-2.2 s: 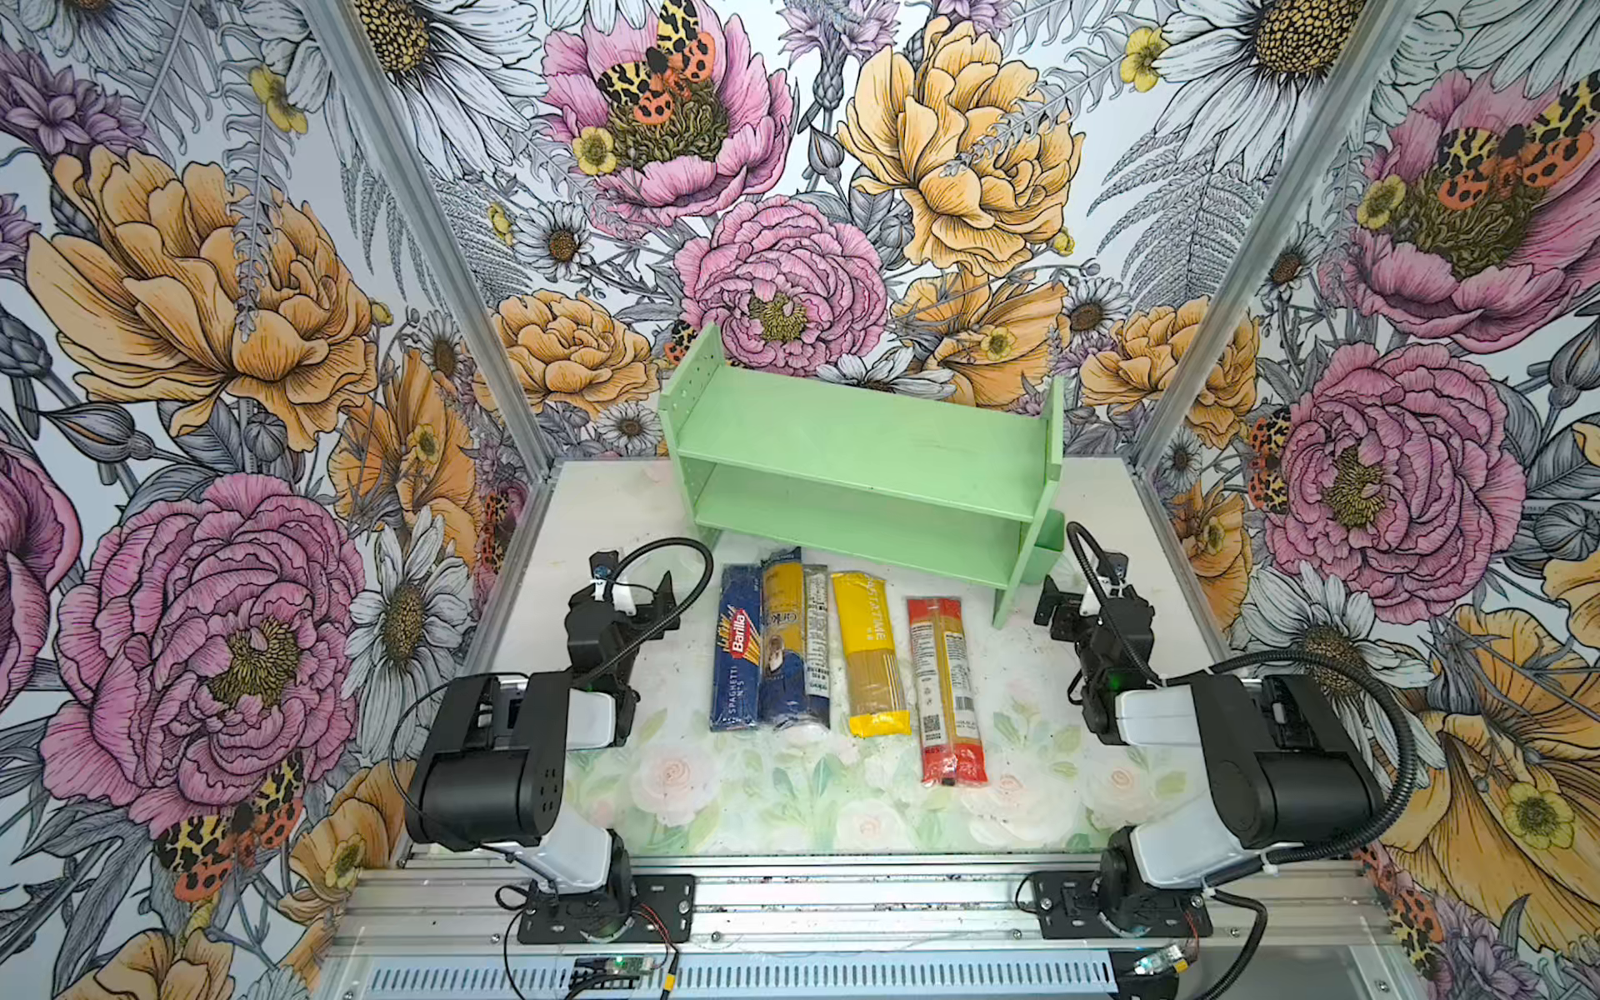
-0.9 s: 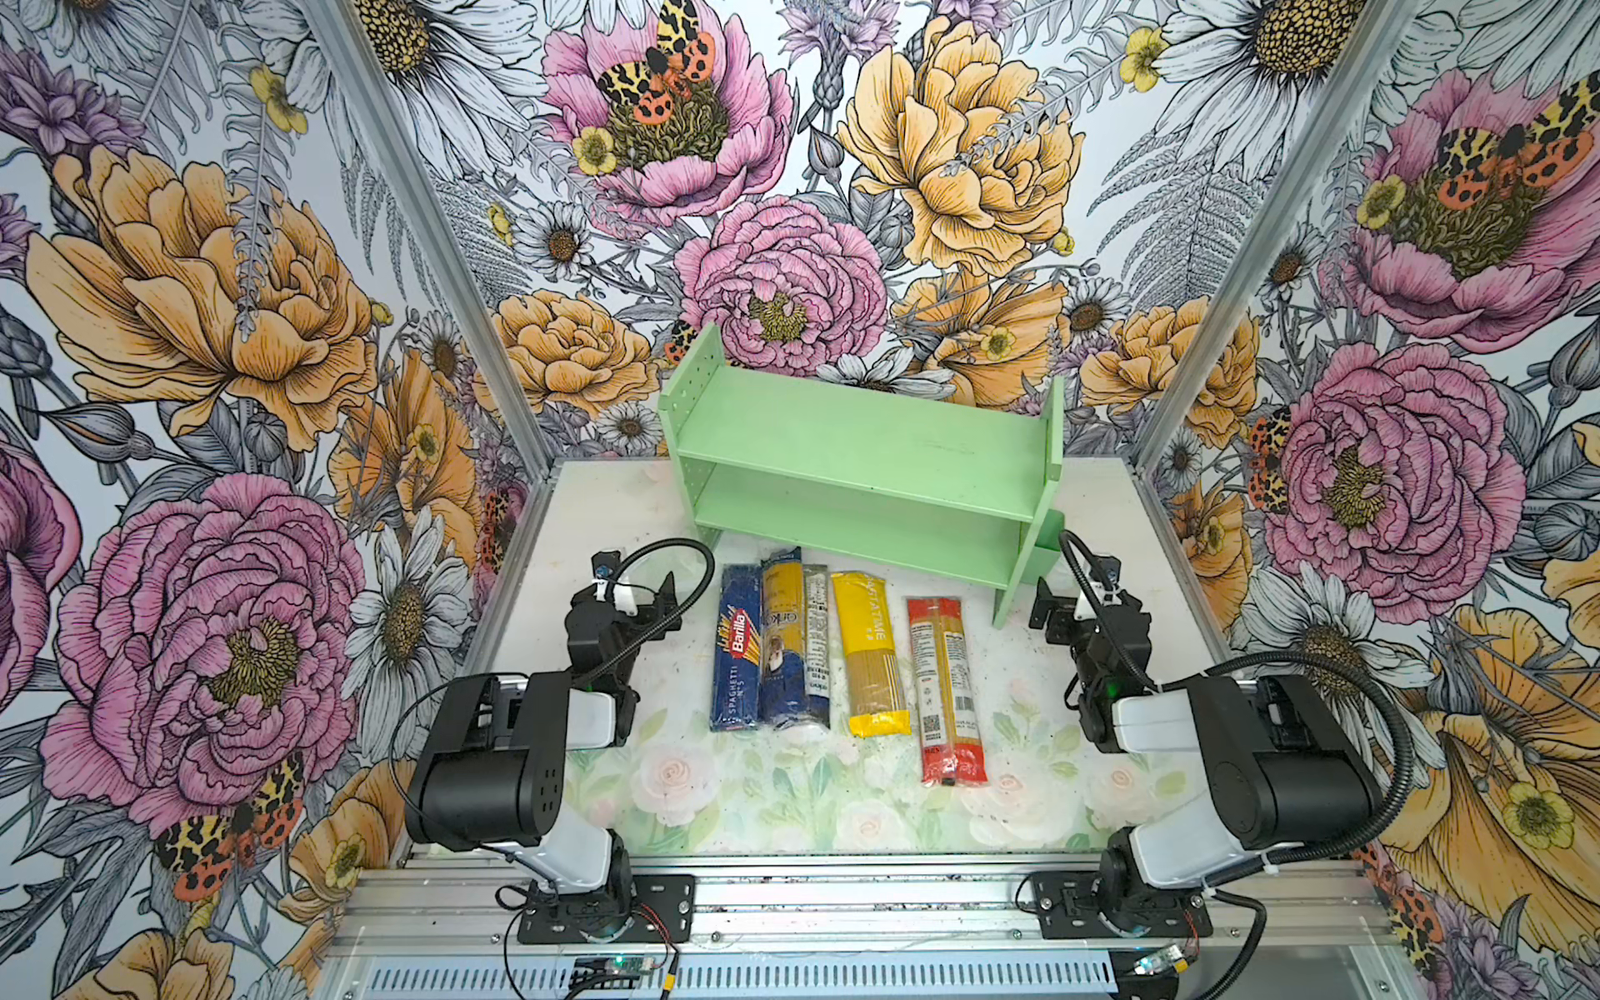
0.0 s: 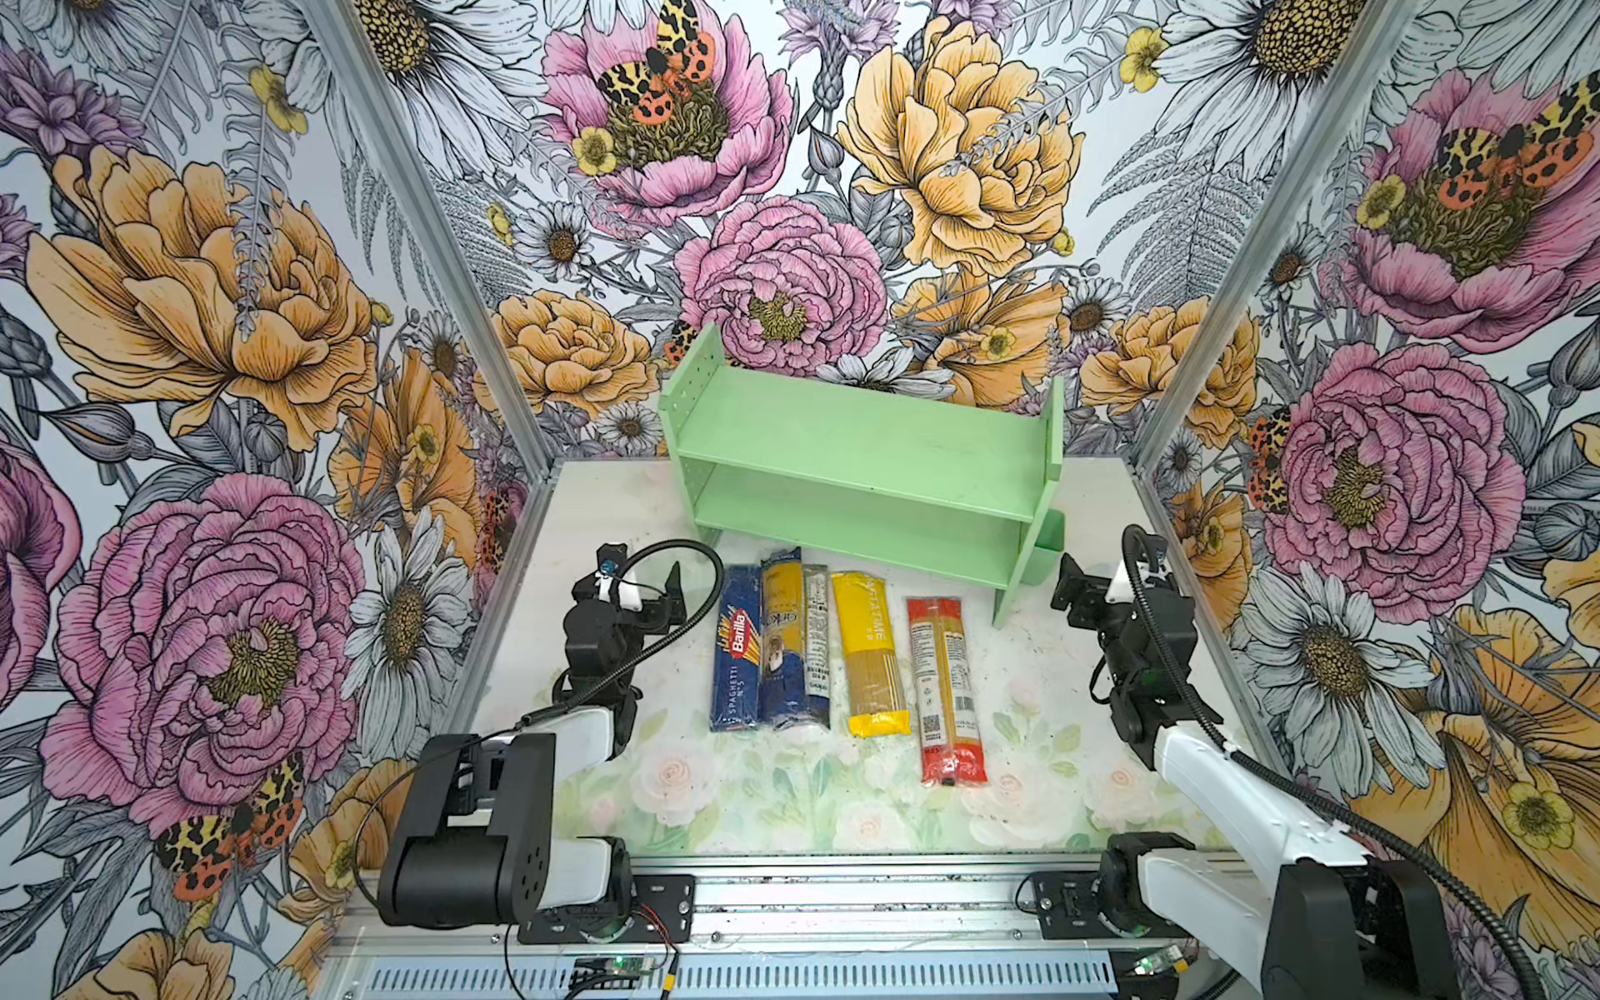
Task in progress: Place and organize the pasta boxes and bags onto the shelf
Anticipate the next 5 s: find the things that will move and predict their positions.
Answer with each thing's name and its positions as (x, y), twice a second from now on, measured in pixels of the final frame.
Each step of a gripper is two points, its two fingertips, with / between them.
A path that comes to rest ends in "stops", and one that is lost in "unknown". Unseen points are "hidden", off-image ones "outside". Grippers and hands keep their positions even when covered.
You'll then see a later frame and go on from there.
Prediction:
robot's left gripper: (614, 564)/(679, 567) (677, 552)/(741, 557) (703, 641)/(764, 636) (708, 686)/(768, 676) (701, 709)/(763, 699) (698, 716)/(760, 705) (670, 719)/(735, 708) (670, 703)/(736, 694) (681, 700)/(745, 695) stops
robot's right gripper: (1065, 556)/(1131, 567) (1038, 582)/(1097, 593) (968, 616)/(1019, 618) (930, 620)/(986, 617) (924, 622)/(980, 618) stops

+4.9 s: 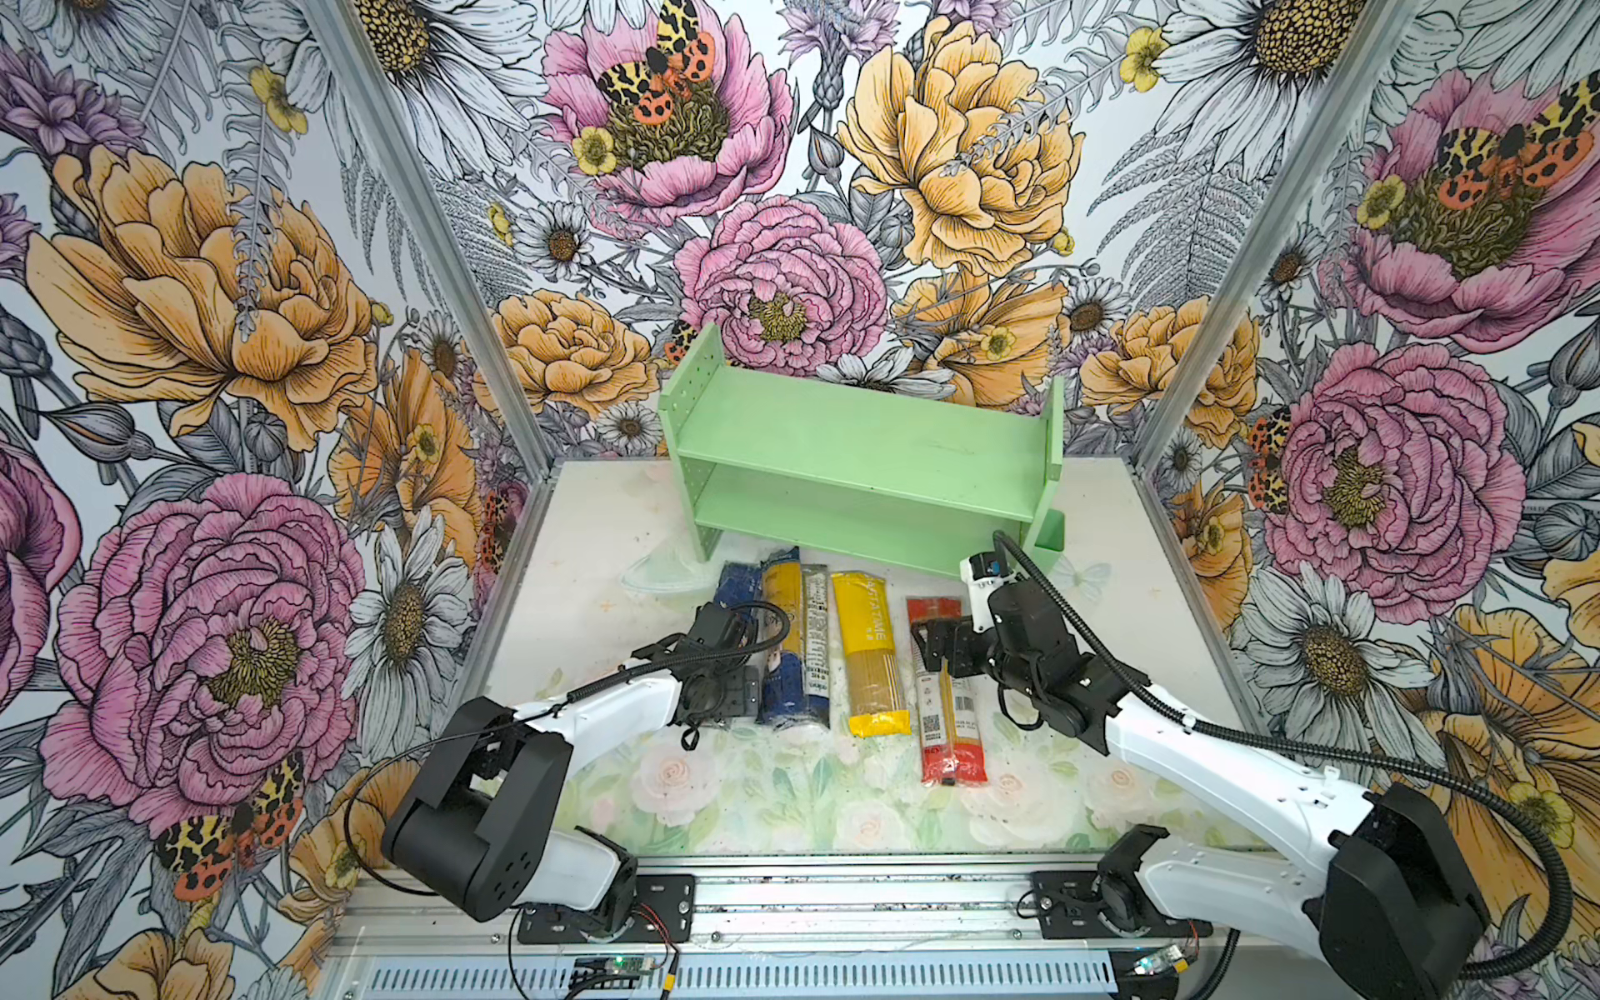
blue Barilla pasta box: (728, 645) (729, 645) (732, 645) (731, 646) (726, 650) (713, 652) (712, 646) (724, 632) (735, 586) (733, 522) (732, 439)
robot's left gripper: (691, 698)/(749, 696) (699, 695)/(746, 694) (708, 696)/(758, 696) (719, 695)/(747, 693) (715, 702)/(740, 700) (704, 707)/(729, 701) (708, 702)/(731, 693) (723, 696)/(741, 686) (732, 656)/(749, 649) (730, 602)/(746, 595) (726, 509)/(745, 505)

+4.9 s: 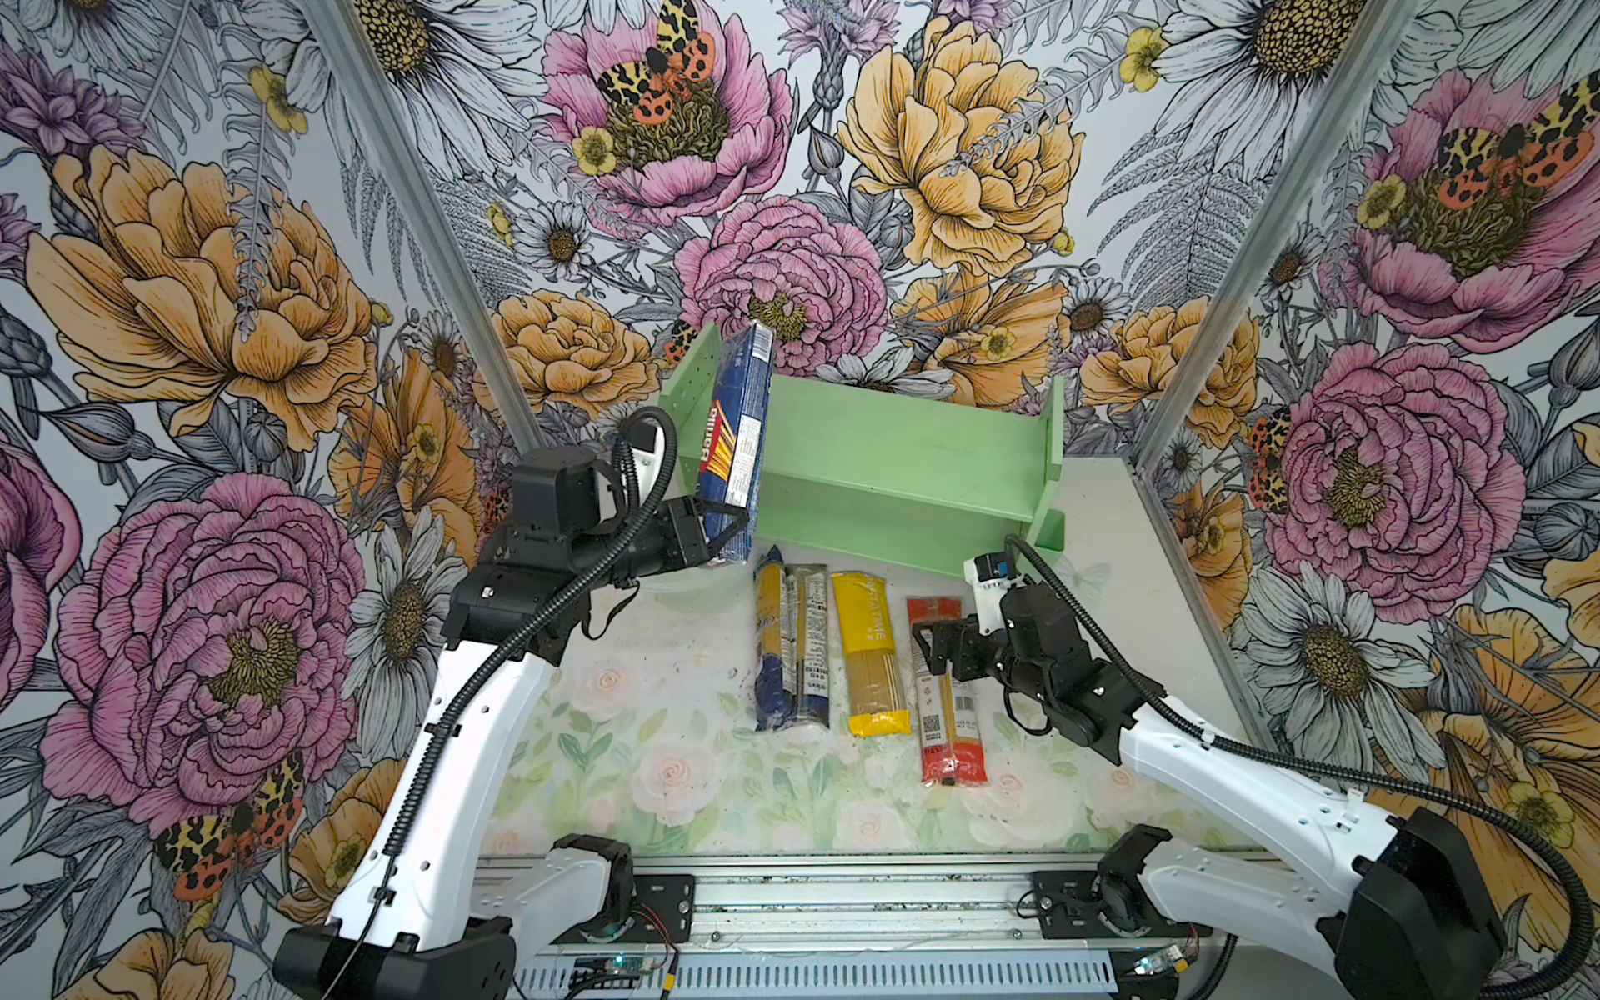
blue Barilla pasta box: (732, 442) (727, 416) (739, 391) (752, 376) (752, 378) (750, 383) (750, 385) (750, 385) (752, 397) stops
robot's left gripper: (726, 520)/(745, 515) (713, 477)/(736, 473) (723, 453)/(749, 455) (727, 426)/(752, 431) (727, 432)/(752, 437) (722, 434)/(748, 439) (723, 434)/(748, 439) (722, 434)/(748, 439) (722, 430)/(750, 435) (721, 421)/(752, 427) (718, 409)/(757, 416)

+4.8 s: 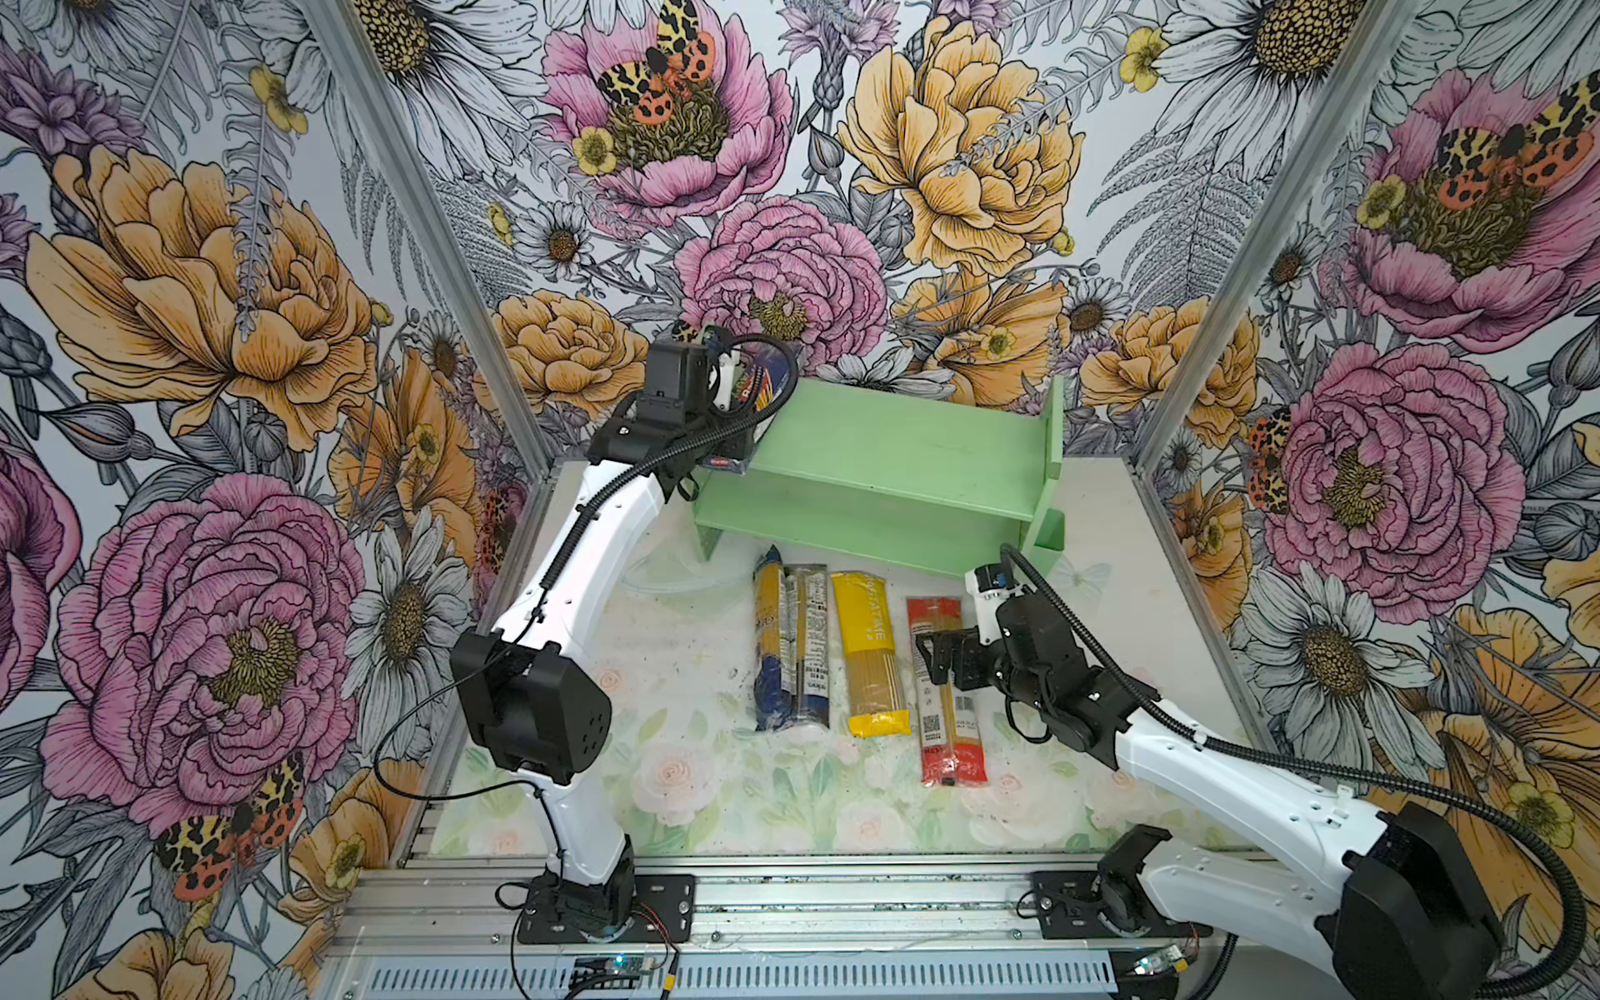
robot's left gripper: (720, 412)/(755, 419) (716, 406)/(758, 414) (705, 392)/(770, 407) (709, 463)/(777, 479) (727, 570)/(793, 582) (744, 659)/(807, 666) (749, 686)/(812, 685) (748, 706)/(810, 702) (732, 698)/(795, 691) (698, 693)/(761, 679) (712, 687)/(776, 677)
robot's right gripper: (918, 640)/(974, 632) (917, 640)/(974, 632) (921, 634)/(980, 626) (925, 630)/(984, 625) (923, 633)/(984, 631) (914, 646)/(976, 643) (910, 650)/(972, 645) (912, 666)/(974, 653) stops

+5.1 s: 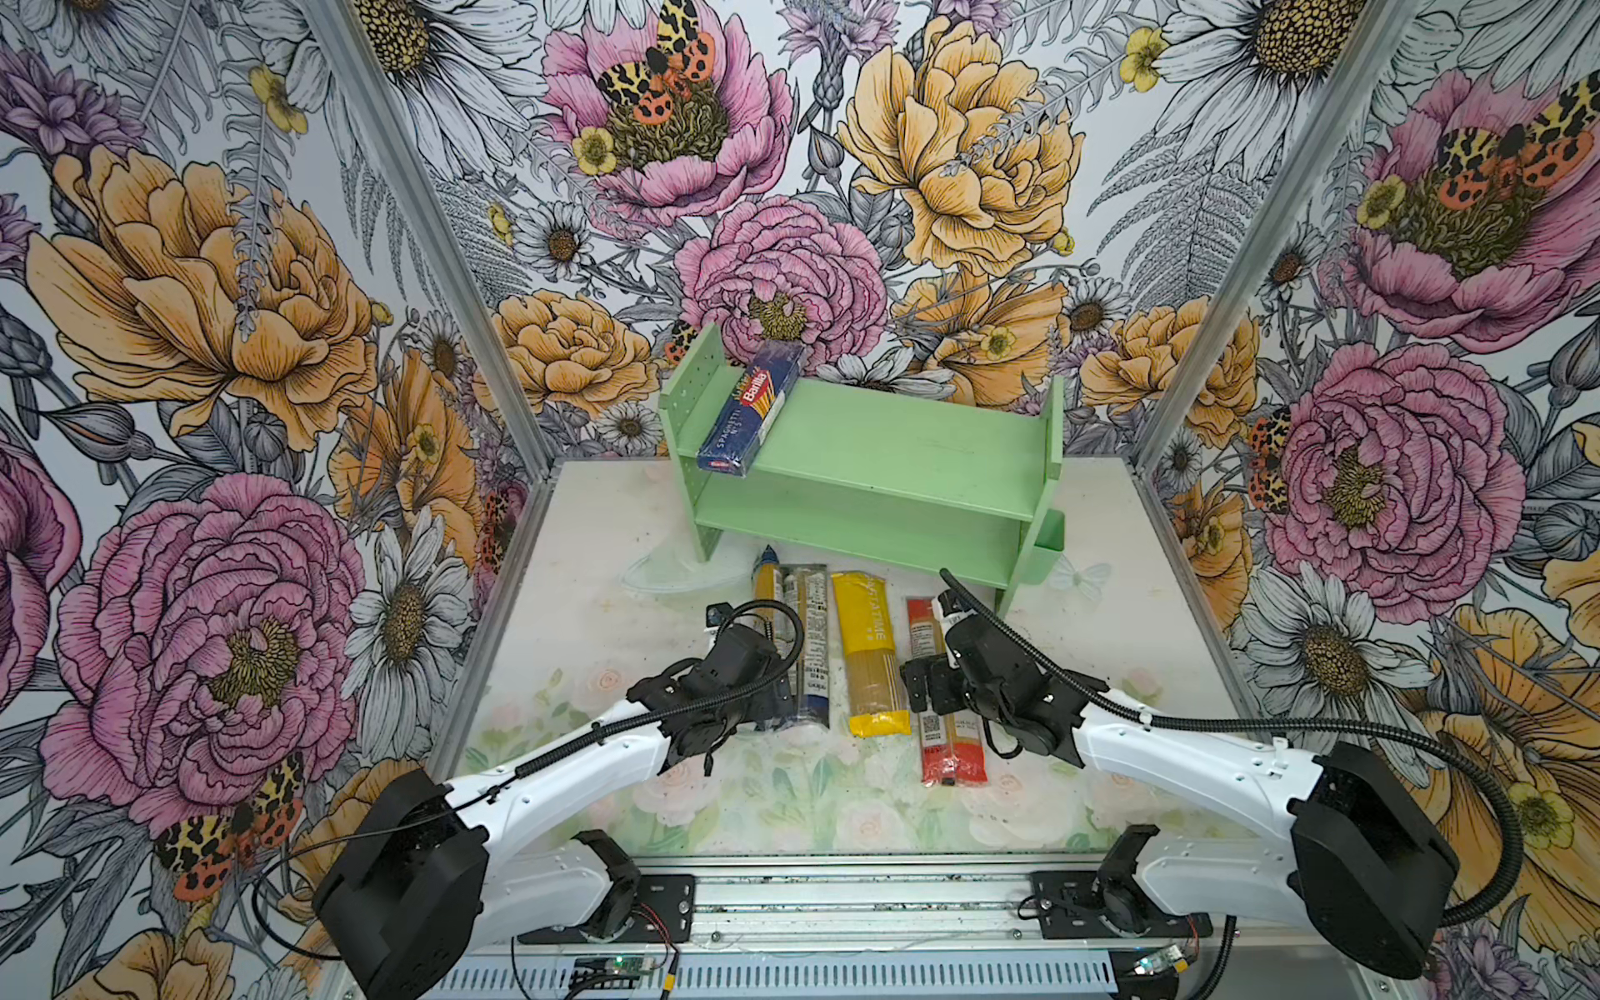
blue and yellow spaghetti bag: (770, 640) (768, 640) (760, 641) (742, 645) stops

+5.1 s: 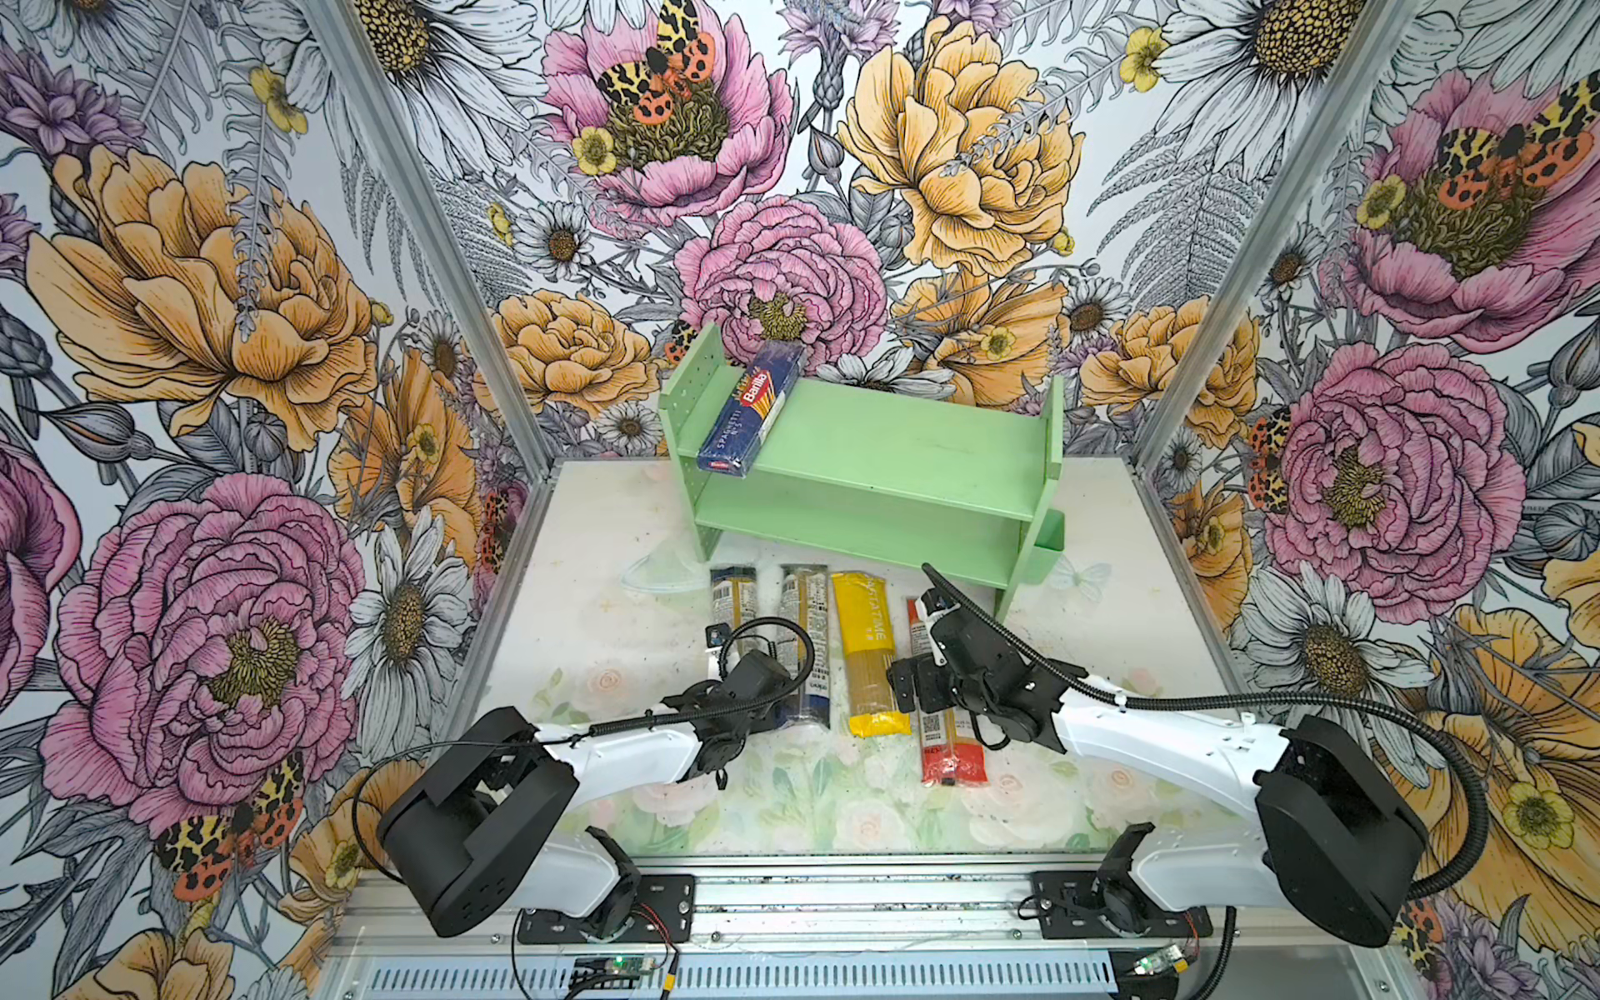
blue and yellow spaghetti bag: (735, 652) (735, 652) (735, 652) (735, 665) (721, 677) (716, 684) (716, 684) (706, 681) (695, 672) (669, 658) (647, 621)
robot's left gripper: (724, 702)/(761, 695) (730, 700)/(755, 695) (731, 700)/(754, 695) (726, 715)/(748, 711) (708, 730)/(728, 725) (710, 730)/(730, 725) (707, 730)/(728, 725) (698, 725)/(719, 721) (691, 713)/(712, 707) (663, 705)/(684, 697) (641, 666)/(663, 659)

